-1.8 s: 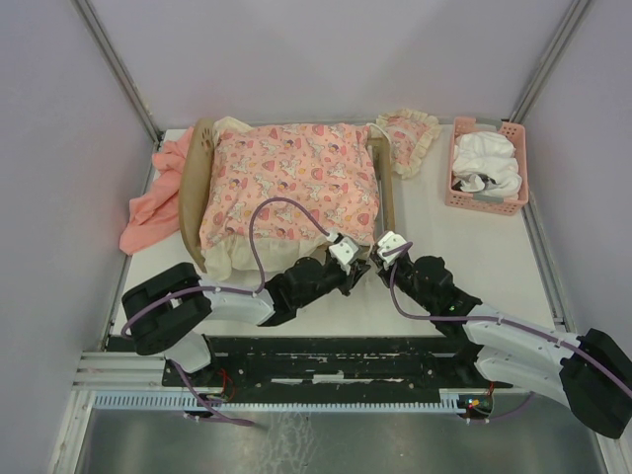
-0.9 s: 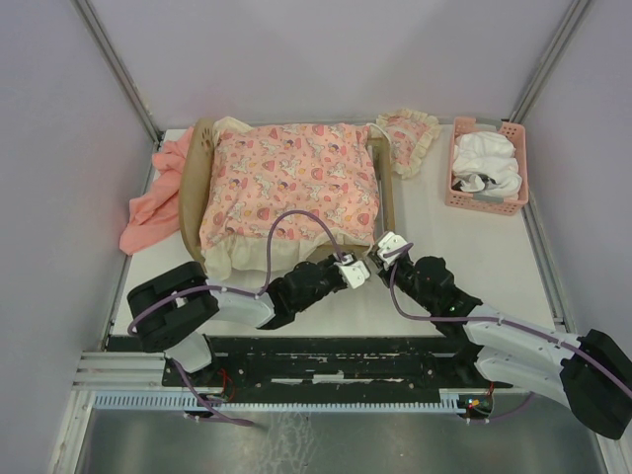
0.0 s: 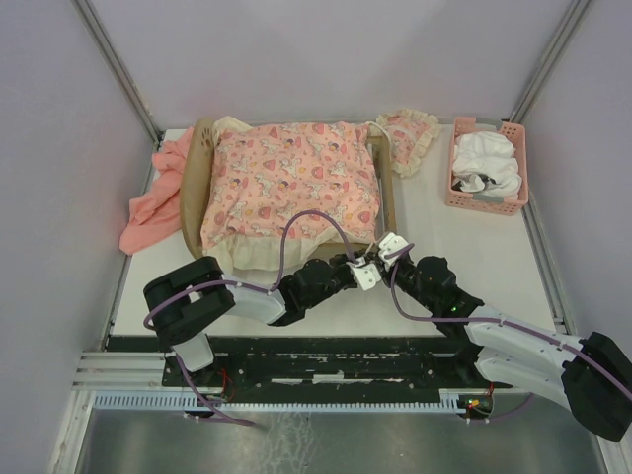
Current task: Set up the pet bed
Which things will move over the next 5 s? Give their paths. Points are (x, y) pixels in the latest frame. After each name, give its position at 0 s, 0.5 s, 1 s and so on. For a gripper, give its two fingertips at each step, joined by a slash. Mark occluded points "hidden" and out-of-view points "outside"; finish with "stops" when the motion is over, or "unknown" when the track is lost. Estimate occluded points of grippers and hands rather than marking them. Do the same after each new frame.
robot's left gripper: (366, 249)/(370, 256) (360, 248)/(365, 258) (361, 251)/(364, 261) (362, 247)/(365, 256) (360, 247)/(362, 255) (362, 247)/(366, 255) (366, 251)/(369, 255) (367, 250)/(367, 250) (372, 250)/(372, 250) (368, 250)/(371, 254) (350, 241)/(356, 249)

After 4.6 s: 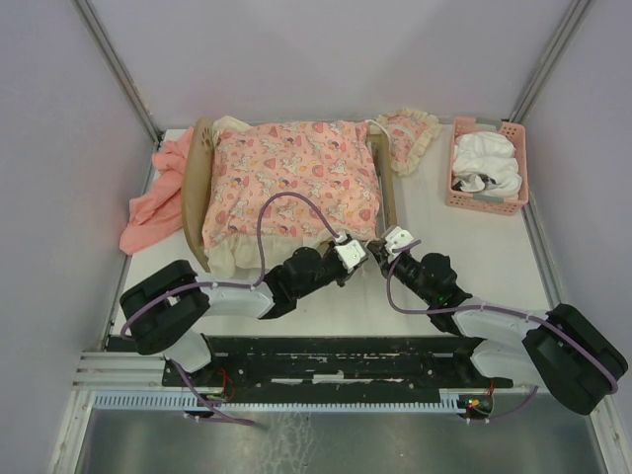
robot's left gripper: (364, 251)/(367, 257) (349, 238)/(355, 247) (353, 239)/(358, 248) (359, 239)/(363, 249) (362, 238)/(367, 248) (369, 241)/(369, 241) (369, 241)/(369, 241) (369, 242)/(369, 242) (369, 243)/(369, 243) (356, 261)/(356, 261) (342, 261)/(342, 261)
robot's right gripper: (366, 243)/(366, 243) (366, 243)/(366, 243) (366, 244)/(366, 244) (365, 244)/(365, 244) (366, 244)/(366, 244) (369, 240)/(369, 240) (378, 253)/(387, 248) (365, 277)/(376, 269) (362, 264)/(368, 260) (379, 256)/(379, 256) (395, 255)/(395, 255)

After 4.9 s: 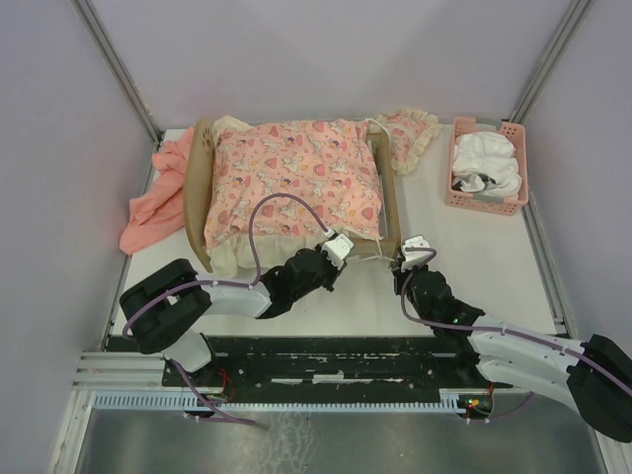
wooden pet bed frame: (291, 191) (292, 191) (294, 191) (295, 191) (295, 191) (296, 191) (300, 192) (322, 200) stops
pink patterned mattress with cream ruffle: (293, 190) (294, 190) (296, 190) (297, 190) (297, 190) (298, 190) (302, 191) (323, 200) stops
robot's left gripper: (345, 263)/(345, 263) (340, 256)/(340, 256) (337, 256)/(337, 256) (337, 256)/(337, 256) (328, 263)/(349, 275) (275, 223)/(310, 231) (266, 232)/(298, 243) (284, 241)/(309, 254) (257, 227)/(289, 236) (201, 218)/(236, 220) (192, 220)/(226, 222)
robot's right gripper: (393, 261)/(393, 261) (404, 250)/(404, 250) (407, 249)/(407, 249) (410, 253)/(410, 253) (413, 250)/(434, 253) (397, 229)/(421, 228) (404, 236)/(410, 235) (432, 247)/(451, 245) (367, 241)/(384, 225) (284, 294)/(279, 264) (255, 282)/(249, 269)

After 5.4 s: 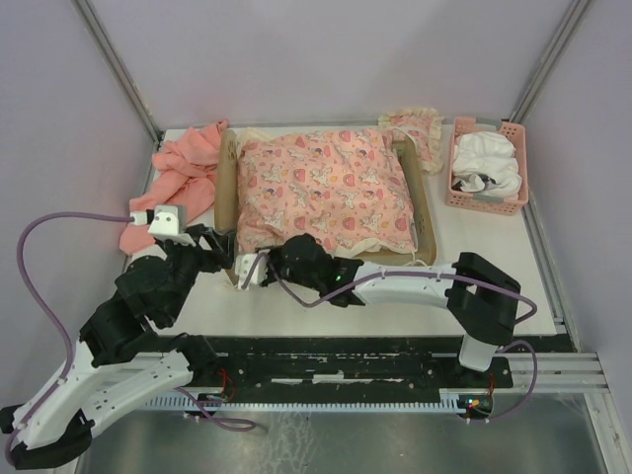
robot's left gripper: (207, 224)/(236, 226) (255, 234)/(266, 237) (265, 240)/(272, 242) (261, 241)/(268, 242) (268, 243)/(269, 243) (256, 232)/(256, 232) (229, 215)/(229, 215) (240, 229)/(240, 229) (244, 240)/(248, 242) (229, 239)/(244, 239) (217, 240)/(232, 237)
robot's right gripper: (257, 248)/(257, 248) (279, 201)/(279, 201) (280, 198)/(280, 198) (280, 197)/(280, 197) (280, 197)/(280, 197) (282, 206)/(282, 206) (279, 209)/(279, 209) (278, 210)/(278, 210) (274, 213)/(274, 213) (266, 227)/(266, 227) (262, 225)/(262, 225)

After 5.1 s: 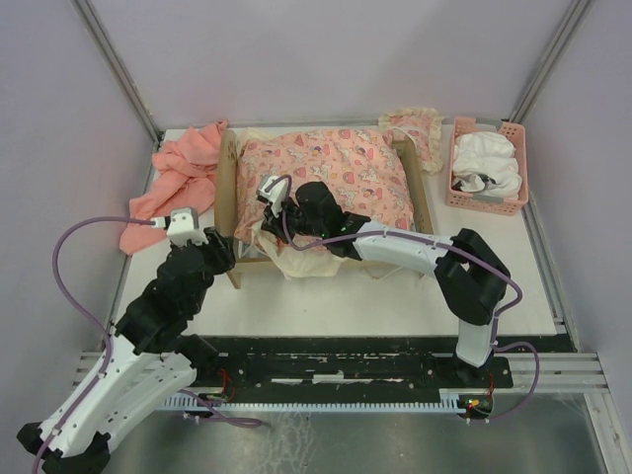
wooden pet bed frame: (322, 200) (322, 199) (322, 194) (322, 188) stops
pink patterned mattress with cream ruffle: (324, 198) (324, 197) (325, 191) (326, 185) stops
robot's left gripper: (215, 240)/(231, 237) (217, 232)/(220, 232) (216, 207)/(219, 206) (211, 225)/(226, 220) (228, 265)/(239, 260) (233, 262)/(243, 257) (237, 256)/(244, 252) (236, 267)/(245, 262) (241, 263)/(242, 263) (238, 261)/(238, 261) (238, 267)/(238, 267)
robot's right gripper: (262, 225)/(262, 225) (262, 223)/(262, 223) (257, 213)/(257, 213) (259, 214)/(259, 214) (259, 214)/(259, 214) (260, 214)/(260, 214) (261, 216)/(261, 216) (261, 216)/(261, 216) (263, 215)/(263, 215) (267, 223)/(272, 214) (287, 271)/(284, 259)

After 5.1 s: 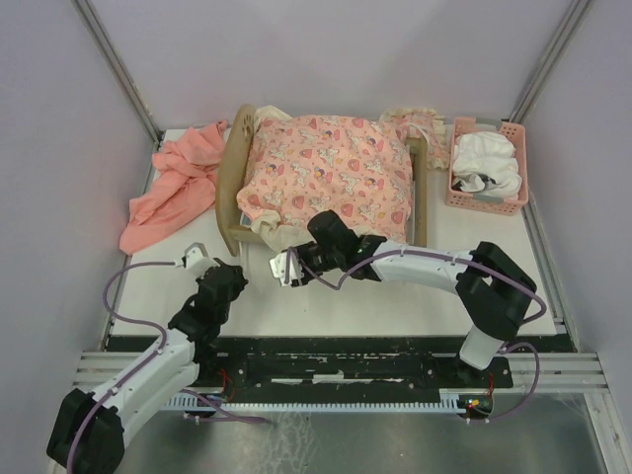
robot's left gripper: (238, 267)/(238, 267) (237, 266)/(237, 266) (242, 268)/(242, 268) (243, 267)/(243, 267) (244, 267)/(244, 267) (244, 266)/(244, 266) (247, 264)/(247, 264) (247, 249)/(247, 249) (243, 248)/(243, 248) (233, 253)/(233, 253) (234, 257)/(234, 257)
robot's right gripper: (288, 273)/(284, 261) (285, 266)/(281, 254) (278, 249)/(275, 236) (267, 239)/(267, 236) (254, 253)/(254, 253) (225, 239)/(225, 239) (219, 242)/(221, 234) (266, 236)/(269, 217) (269, 246)/(270, 228) (265, 277)/(266, 264) (263, 275)/(271, 262)

